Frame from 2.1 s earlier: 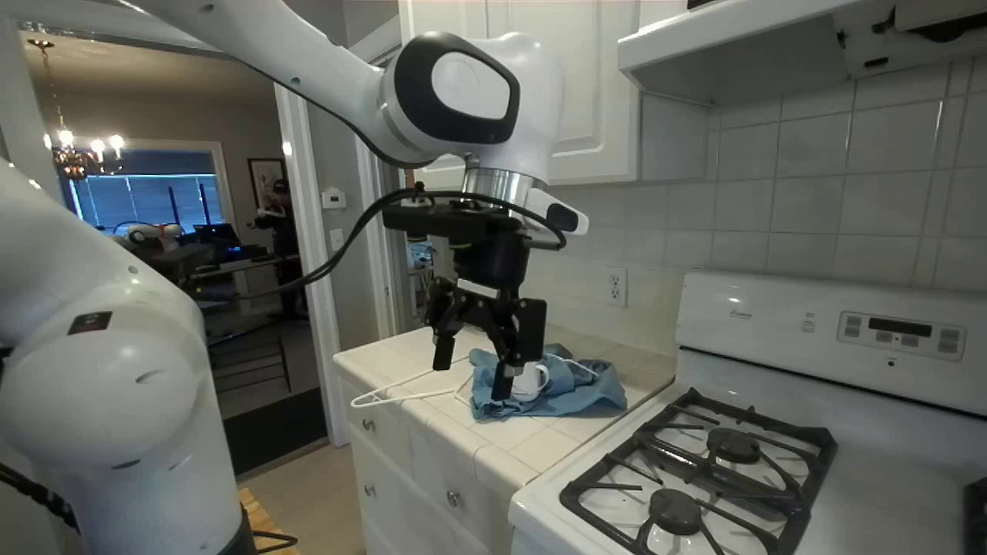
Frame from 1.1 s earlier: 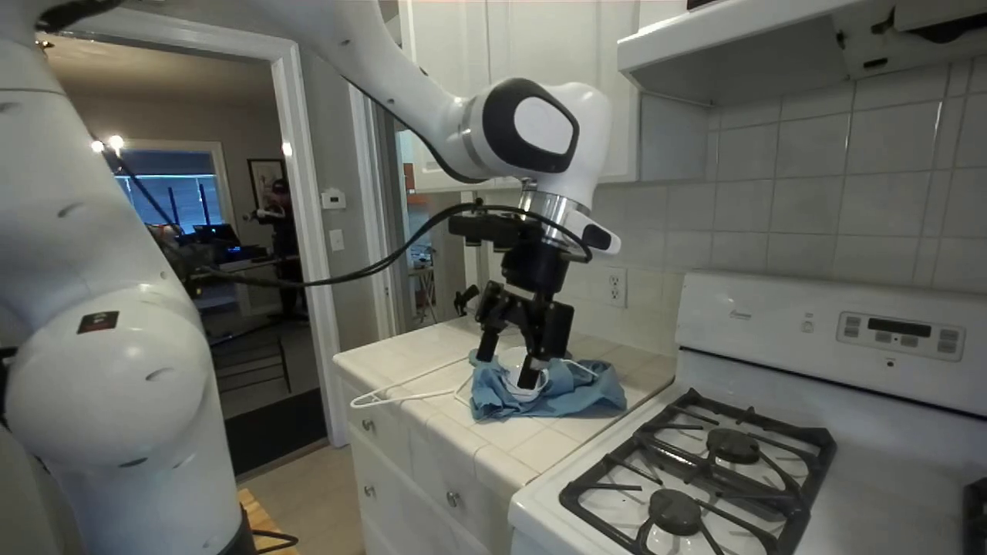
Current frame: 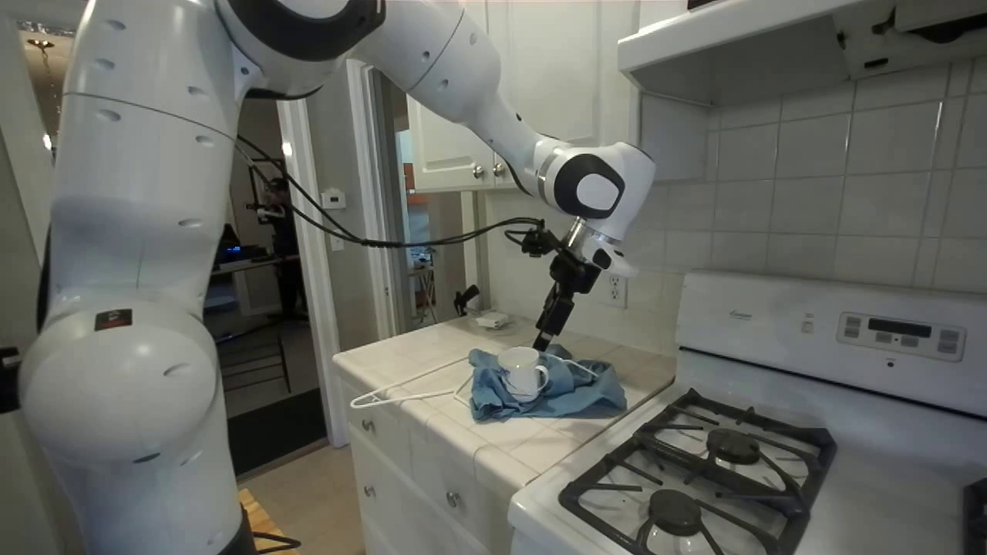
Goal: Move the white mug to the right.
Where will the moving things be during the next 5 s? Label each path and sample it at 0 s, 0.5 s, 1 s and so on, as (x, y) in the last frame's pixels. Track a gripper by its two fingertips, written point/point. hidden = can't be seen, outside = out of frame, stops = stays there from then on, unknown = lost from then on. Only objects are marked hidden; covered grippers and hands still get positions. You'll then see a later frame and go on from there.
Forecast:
gripper: (541, 349)/(542, 331) (543, 349)/(545, 331) (549, 349)/(553, 329) (543, 359)/(553, 339) (541, 366)/(552, 346) (536, 368)/(548, 350) (533, 370)/(548, 353) (536, 372)/(546, 361) (538, 378)/(542, 375) (539, 378)/(543, 374) (544, 366)/(548, 363)

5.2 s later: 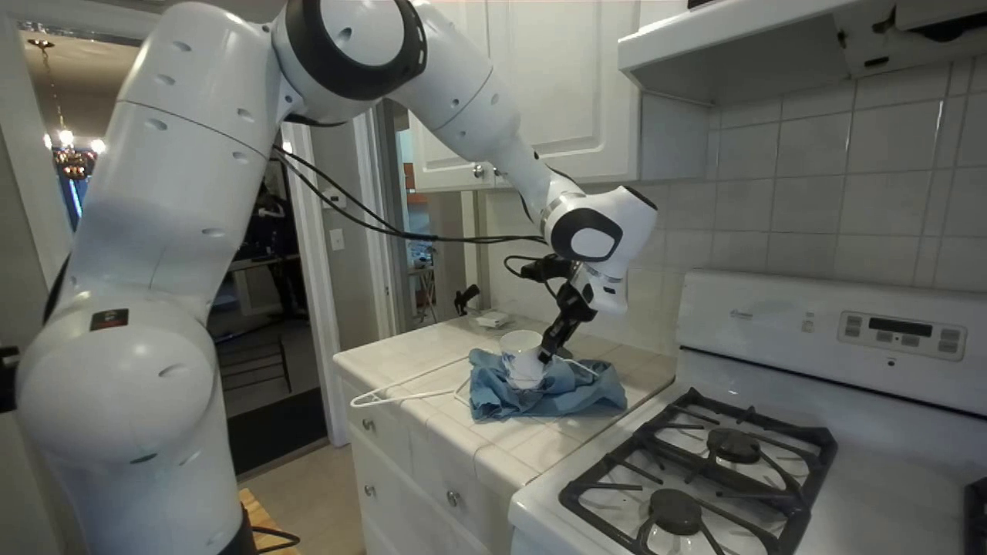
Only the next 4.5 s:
white mug: (524, 359) (526, 372) (528, 385) (532, 394) (542, 398) (551, 401) stops
gripper: (544, 362)/(547, 360) (538, 370)/(542, 367) (540, 387)/(545, 386) (553, 402)/(558, 400) (564, 408)/(569, 406) (571, 406)/(576, 403) (571, 407)/(579, 402) (564, 388)/(586, 374) (535, 343)/(552, 331) (512, 295)/(517, 298)

